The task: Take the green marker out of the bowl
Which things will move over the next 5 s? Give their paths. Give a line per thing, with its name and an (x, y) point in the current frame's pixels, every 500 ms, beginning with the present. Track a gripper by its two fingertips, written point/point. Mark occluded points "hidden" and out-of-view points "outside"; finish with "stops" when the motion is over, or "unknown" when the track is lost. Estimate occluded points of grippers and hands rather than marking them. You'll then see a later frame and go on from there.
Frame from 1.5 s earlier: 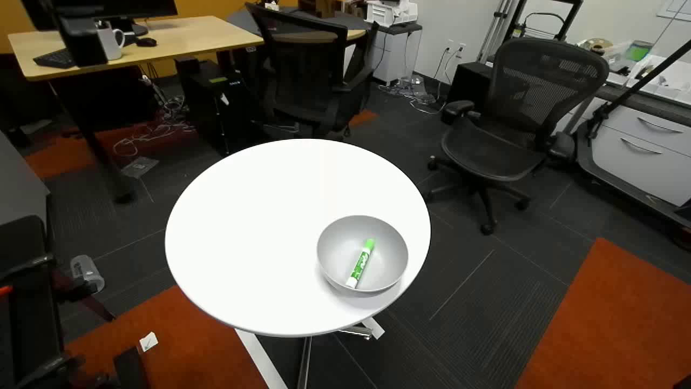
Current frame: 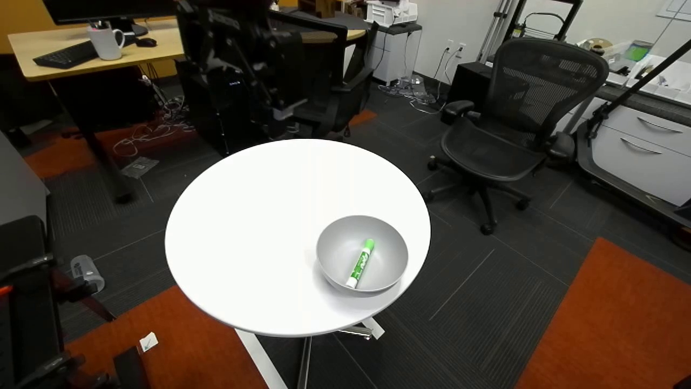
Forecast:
gripper: (279, 132)/(226, 106) (355, 183)/(306, 158) (384, 209)/(339, 186) (388, 209)/(344, 186) (388, 225)/(344, 202) (391, 246)/(350, 223) (395, 260)/(354, 239) (392, 268)/(354, 248) (391, 262)/(369, 251) (385, 258)/(377, 254) (390, 242)/(382, 239)

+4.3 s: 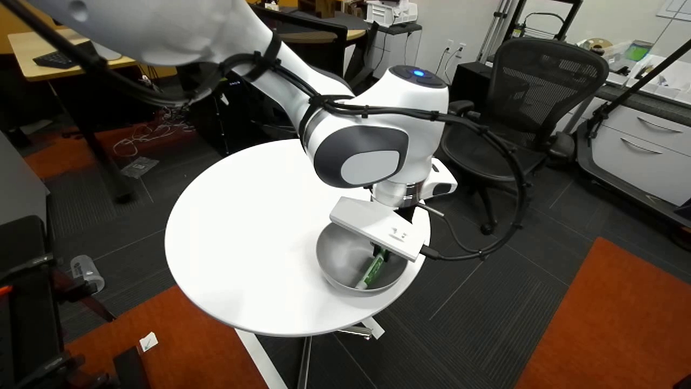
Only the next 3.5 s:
green marker: (375, 267) (373, 266) (352, 239) (329, 210) (307, 180) (287, 186) (292, 204) (292, 204)
gripper: (387, 258)/(378, 254) (386, 256)/(378, 252) (393, 212)/(385, 209) (363, 165)/(354, 165) (314, 171)/(307, 171) (291, 174)/(284, 175) (301, 177)/(280, 181) (311, 176)/(274, 184)

